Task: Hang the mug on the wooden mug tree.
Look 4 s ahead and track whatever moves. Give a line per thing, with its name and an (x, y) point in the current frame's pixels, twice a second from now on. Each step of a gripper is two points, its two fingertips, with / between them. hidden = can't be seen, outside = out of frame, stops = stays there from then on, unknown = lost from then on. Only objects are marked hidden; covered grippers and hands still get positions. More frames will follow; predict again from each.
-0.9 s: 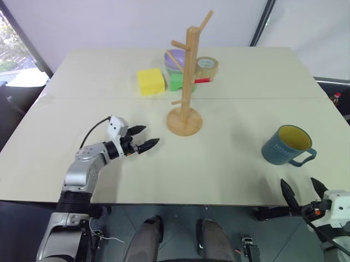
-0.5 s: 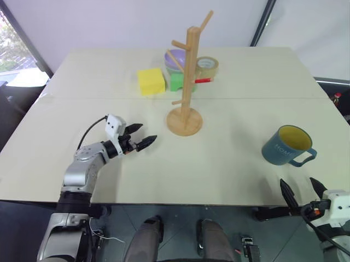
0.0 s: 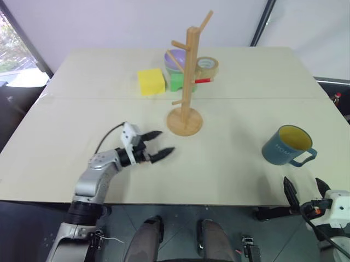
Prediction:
teal mug with yellow interior: (288, 146) (288, 146) (282, 146) (277, 145) (235, 118) (212, 103) (200, 98) (194, 98) (193, 101)
left gripper: (162, 132)/(176, 147) (207, 155)/(212, 183) (203, 150)/(209, 177) (199, 145)/(207, 171) (165, 116)/(177, 137) (153, 111)/(165, 130) (149, 108)/(162, 127) (141, 106)/(156, 122) (133, 105)/(150, 118)
right gripper: (285, 176)/(316, 177) (291, 160)/(323, 166) (290, 155)/(310, 158) (288, 150)/(298, 150) (251, 111)/(254, 105) (225, 91)/(227, 86) (212, 86)/(213, 81) (218, 87)/(223, 82) (239, 93)/(250, 85)

